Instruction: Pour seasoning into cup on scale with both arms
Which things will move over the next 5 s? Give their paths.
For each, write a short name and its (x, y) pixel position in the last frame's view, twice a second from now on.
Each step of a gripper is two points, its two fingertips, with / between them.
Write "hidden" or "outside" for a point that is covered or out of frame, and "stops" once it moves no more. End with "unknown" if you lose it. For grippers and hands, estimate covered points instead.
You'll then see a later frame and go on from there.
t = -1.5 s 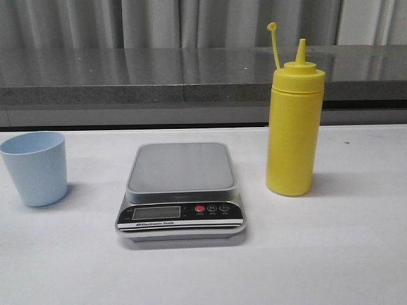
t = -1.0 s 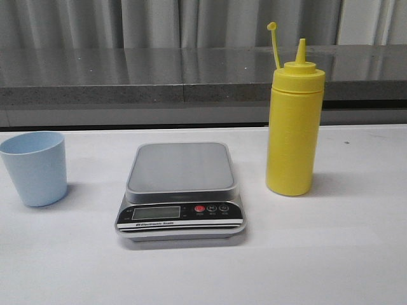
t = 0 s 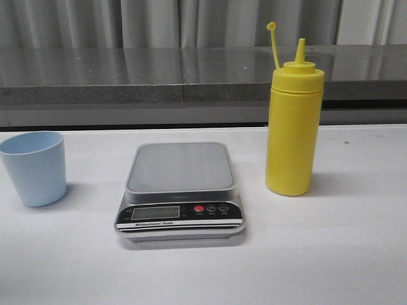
light blue cup: (36, 168) (36, 168) (36, 168) (36, 168) (36, 168) (36, 168) (39, 163) (65, 123) (114, 102) (145, 121) (169, 136)
robot's left gripper: outside outside outside outside outside outside/(10, 159) (11, 167)/(17, 166) (43, 116)/(45, 116) (119, 72)/(122, 72) (155, 125)/(157, 125) (159, 129)/(161, 129)

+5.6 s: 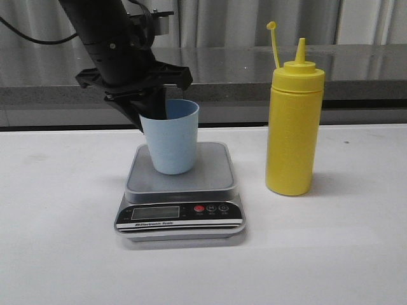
robot's left gripper: (154, 128)/(166, 129) (141, 124)/(178, 124) (127, 54)/(168, 50) outside/(17, 9) outside stops

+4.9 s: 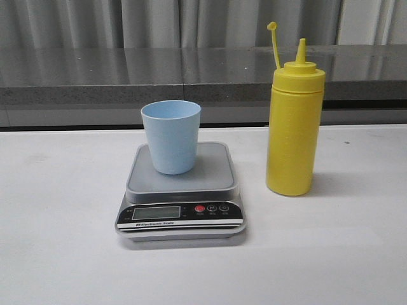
yellow squeeze bottle: (294, 126) (294, 126) (294, 126) (294, 126) (294, 126) (294, 126) (294, 125) (290, 121) (288, 104) (284, 88) (270, 76)
robot's right gripper: outside outside (379, 98)/outside (333, 118)/(372, 111) (318, 124)/(355, 118) (305, 128)/(340, 121) (293, 131)/(326, 123) (271, 136)/(302, 127) (268, 136)/(295, 127) (272, 102)/(296, 84) (260, 99)/(272, 67)

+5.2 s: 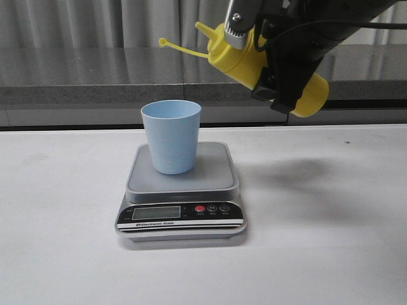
yellow squeeze bottle: (265, 72) (271, 76) (262, 72) (254, 67) (248, 63) (247, 62) (255, 49) (293, 17) (321, 50) (315, 92) (304, 119)
robot's right gripper: (259, 94)/(266, 59) (268, 100)/(267, 65) (257, 98)/(250, 62) (250, 84)/(235, 49) (251, 83)/(236, 47) (244, 84)/(243, 46) (244, 70)/(257, 36) (276, 8)/outside (304, 65)/(336, 58) (292, 100)/(322, 93) (284, 130)/(312, 123)

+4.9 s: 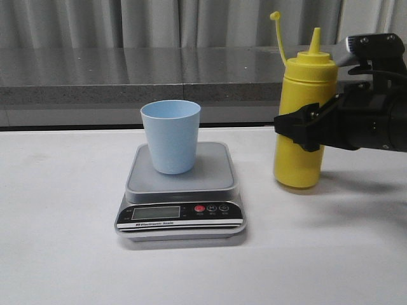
robot's right gripper: (284, 127)/(312, 121) (284, 132)/(312, 124) (281, 137)/(308, 129) (278, 145)/(309, 135) (281, 145)/(313, 134) (310, 146)/(345, 137) (367, 92)/outside outside outside stops

